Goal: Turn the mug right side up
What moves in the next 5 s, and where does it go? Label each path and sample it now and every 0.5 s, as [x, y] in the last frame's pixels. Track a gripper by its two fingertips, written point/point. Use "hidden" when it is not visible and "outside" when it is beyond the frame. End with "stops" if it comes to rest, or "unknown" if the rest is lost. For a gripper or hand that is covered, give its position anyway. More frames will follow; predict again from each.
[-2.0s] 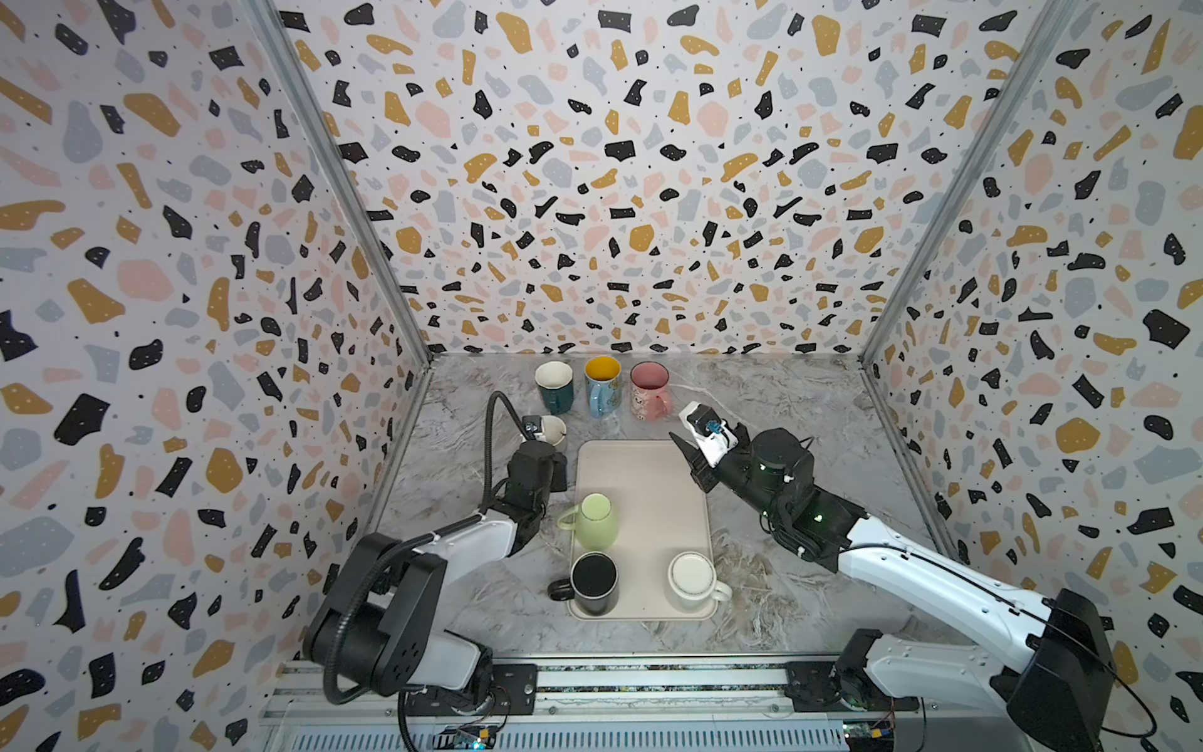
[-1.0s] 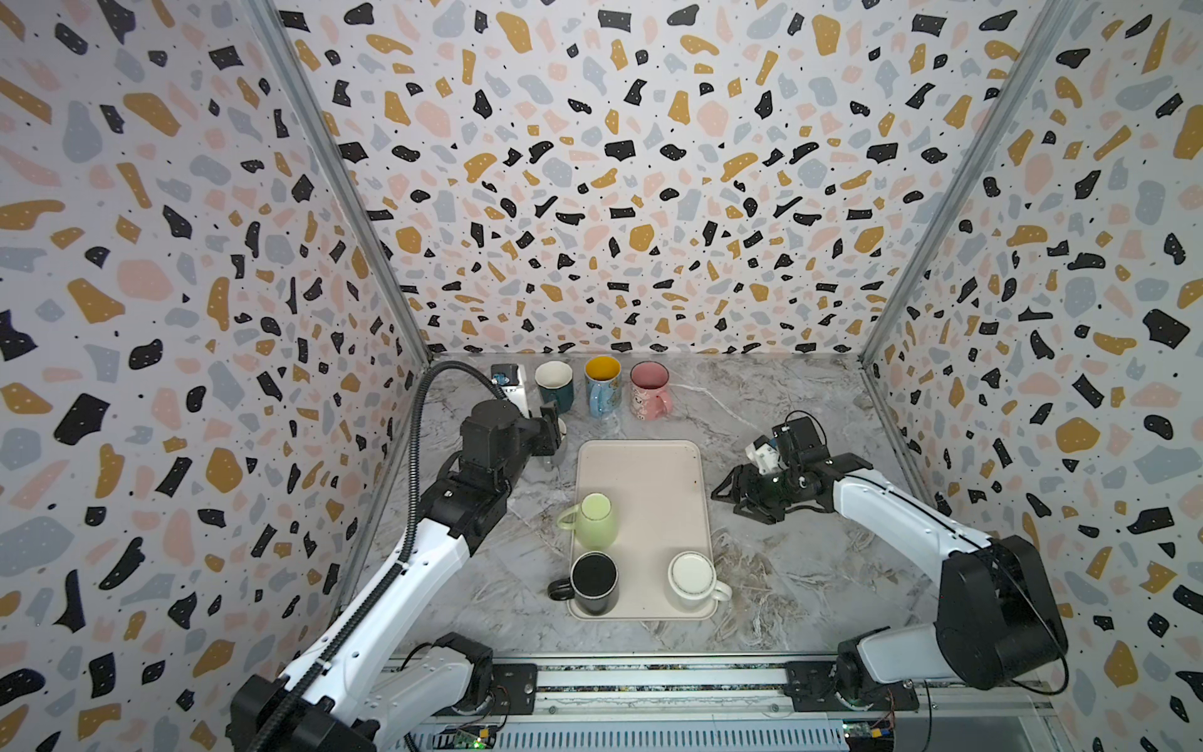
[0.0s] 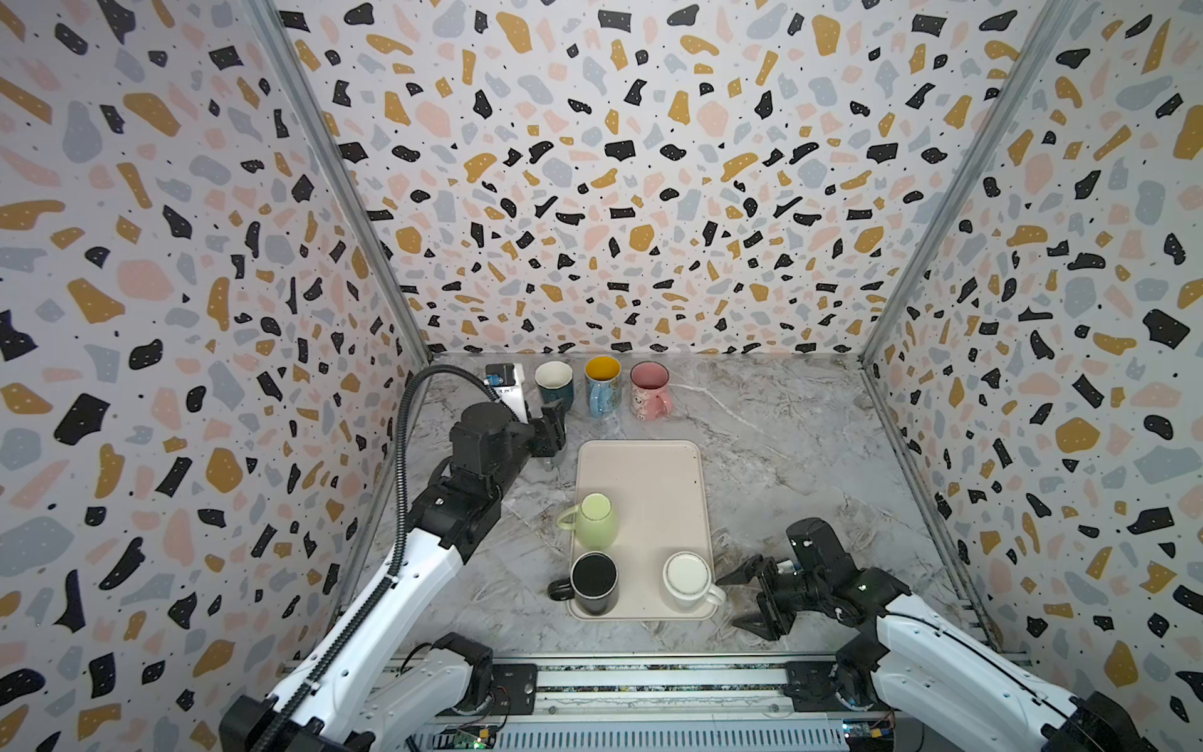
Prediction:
white mug with red interior: [688, 581] [684, 579] [678, 574] [678, 571] [679, 566] [679, 559] [679, 552] [676, 509] [663, 465] [658, 446] [656, 439]
robot's left gripper: [531, 403]/[563, 402] [533, 405]/[565, 404] [533, 406]/[565, 404] [531, 405]/[565, 404] [532, 406]/[565, 405] [533, 407]/[566, 406] [531, 409]/[565, 407] [538, 391]/[572, 391] [572, 376]/[600, 380] [595, 405]/[618, 414] [613, 433]/[632, 443]
robot's right gripper: [718, 584]/[733, 623] [712, 560]/[720, 599] [708, 548]/[711, 584] [708, 541]/[709, 566] [702, 538]/[702, 557] [697, 535]/[697, 548] [692, 531]/[692, 539] [670, 467]/[671, 472] [644, 454]/[648, 453] [626, 476]/[629, 470] [627, 474]/[630, 468]

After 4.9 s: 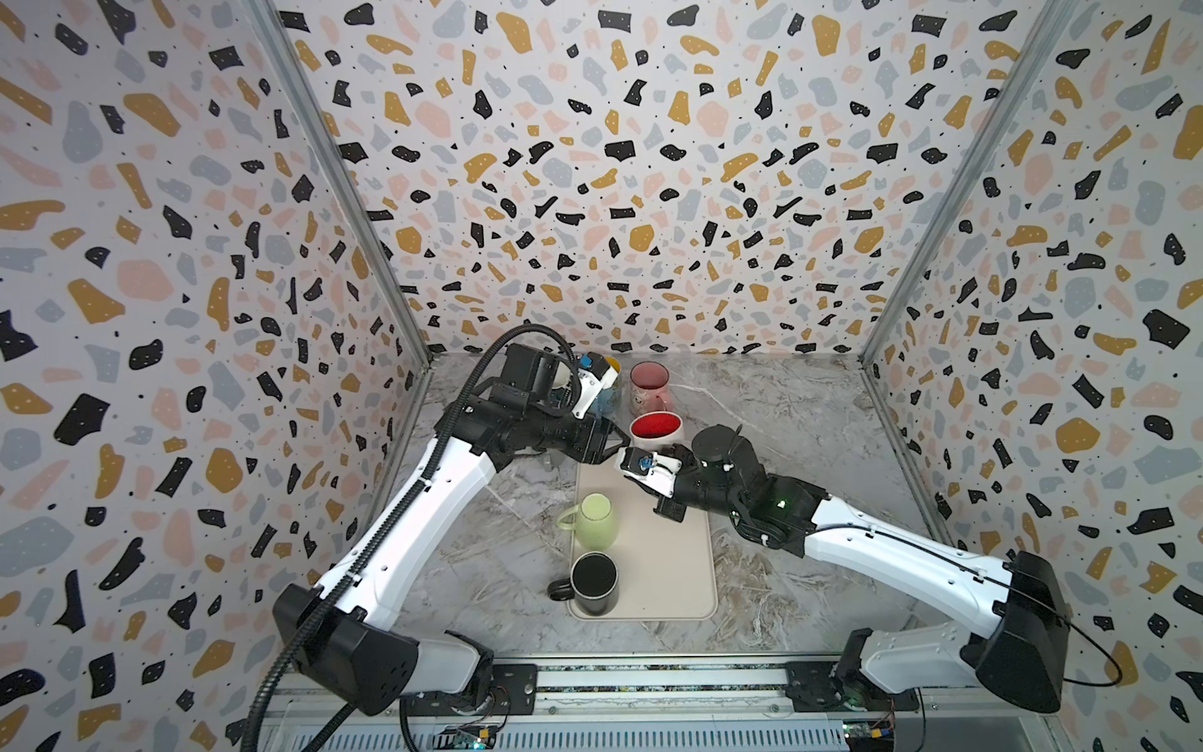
white mug with red interior: [656, 440] [656, 436] [654, 434] [657, 434] [659, 433] [658, 427] [622, 402] [577, 395] [543, 390] [509, 385] [505, 391]
robot's left gripper: [609, 431]/[630, 441] [626, 441]/[644, 452] [631, 444]/[647, 453] [642, 454]/[645, 456] [645, 447]/[649, 449] [643, 430]/[647, 431] [612, 402]/[616, 402] [567, 391]/[572, 391] [512, 397]/[517, 397] [496, 387]/[501, 386] [498, 392]/[502, 391]
robot's right gripper: [627, 474]/[629, 468] [628, 473]/[630, 466] [625, 473]/[627, 466] [628, 474]/[630, 468] [633, 472]/[637, 460] [644, 461]/[653, 442] [669, 459]/[679, 442] stops

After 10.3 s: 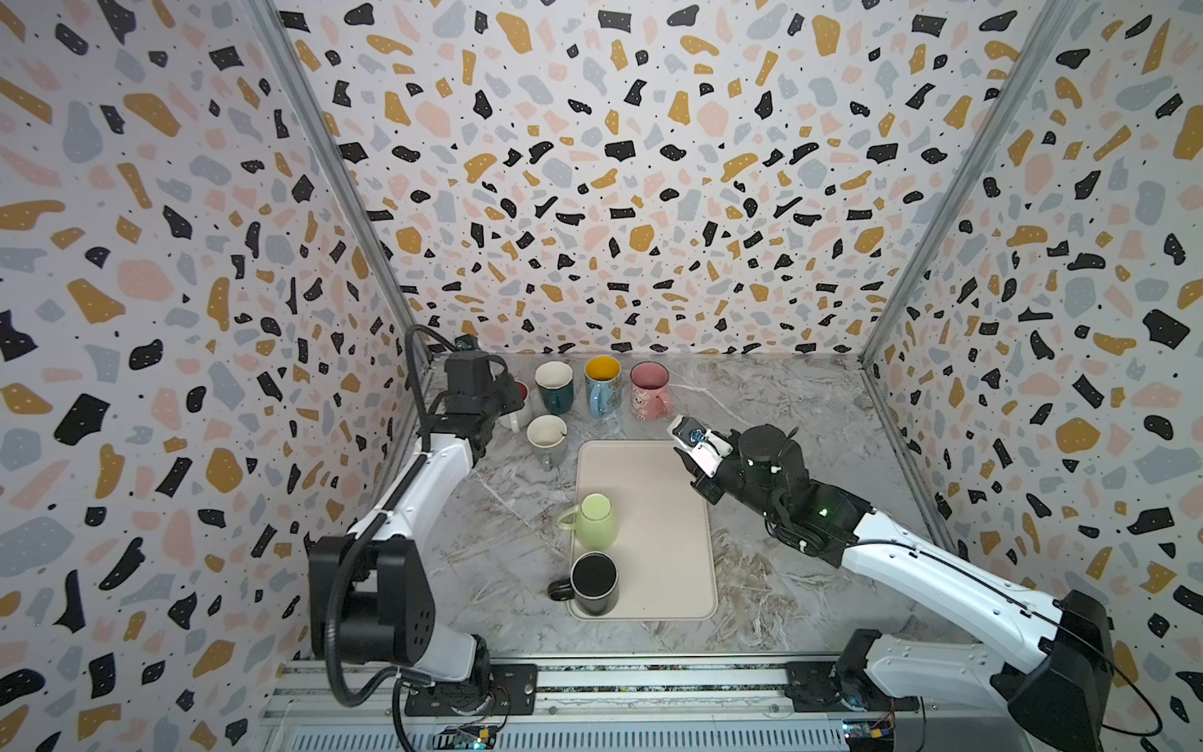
light green mug: [592, 521] [592, 521] [592, 521] [592, 521] [592, 521] [592, 521] [592, 521] [592, 522] [594, 523] [596, 512] [599, 482]
robot's left gripper: [499, 385]/[513, 380] [530, 442]/[539, 429] [530, 490]/[527, 469] [559, 511]/[559, 488] [564, 517]/[563, 495] [567, 514]/[565, 492] [572, 513]/[570, 495] [576, 509]/[575, 495] [583, 496]/[583, 493] [594, 478]/[594, 476] [598, 436]/[599, 435]
robot's right gripper: [676, 449]/[686, 436] [669, 464]/[681, 448] [668, 470]/[680, 453] [665, 471]/[678, 453] [662, 472]/[674, 454] [662, 471]/[674, 454] [660, 472]/[673, 455] [662, 470]/[674, 453] [662, 469]/[675, 452] [665, 468]/[678, 451] [680, 455]/[694, 441]

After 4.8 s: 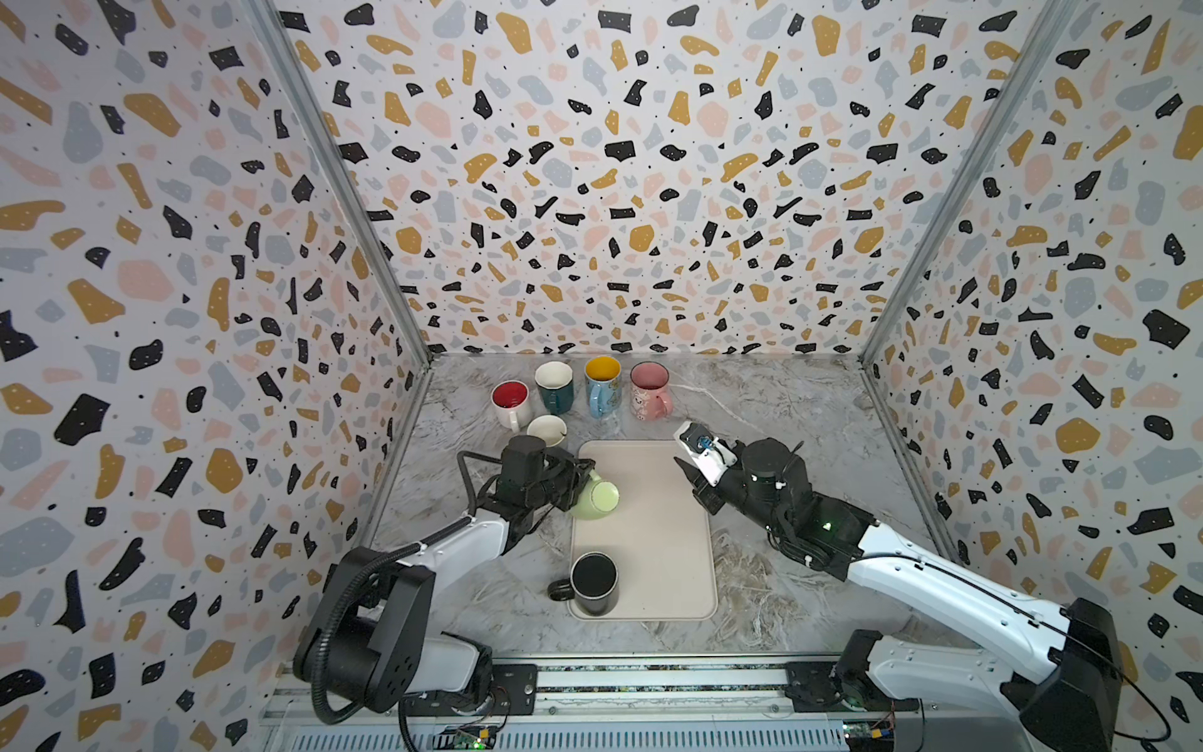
light green mug: [592, 496] [610, 461] [622, 437] [619, 436] [624, 434] [622, 436] [626, 438] [624, 442] [628, 437] [654, 434] [695, 417]
robot's left gripper: [593, 461]/[594, 459] [621, 414]/[621, 413] [650, 435]/[652, 435] [655, 442]/[656, 443] [662, 443]/[663, 444] [660, 448]/[662, 449] [664, 452]/[666, 453] [660, 453]/[661, 454] [649, 447]/[663, 456] [618, 428]/[644, 440] [579, 391]/[610, 396]
robot's right gripper: [676, 459]/[690, 443] [687, 449]/[701, 436] [685, 422]/[698, 412] [669, 429]/[681, 418] [653, 439]/[663, 429] [650, 444]/[657, 436] [647, 449]/[654, 442] [645, 452]/[649, 449] [645, 446]/[649, 443] [668, 440]/[673, 438] [707, 423]/[713, 421]

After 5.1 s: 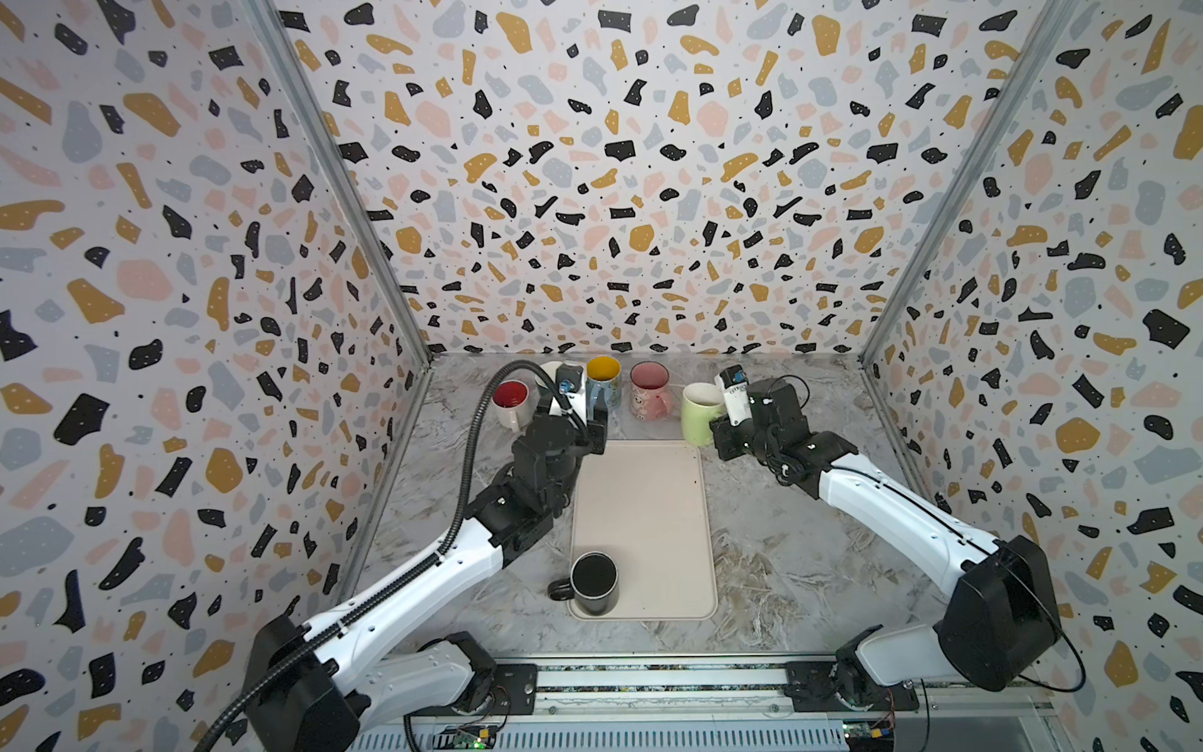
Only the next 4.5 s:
robot's left gripper: [568, 386]/[600, 390] [564, 387]/[589, 386] [560, 389]/[583, 385] [562, 389]/[584, 385] [562, 391]/[584, 387] [562, 391]/[584, 388] [561, 392]/[583, 388] [528, 410]/[557, 403] [520, 477]/[546, 459] [544, 551]/[553, 523]
robot's right gripper: [711, 424]/[716, 422] [721, 407]/[727, 406] [710, 406]/[715, 405] [695, 413]/[700, 411] [696, 411]/[702, 410] [697, 410]/[704, 409] [693, 413]/[714, 409] [709, 411]/[739, 409] [706, 420]/[737, 416] [708, 424]/[739, 420]

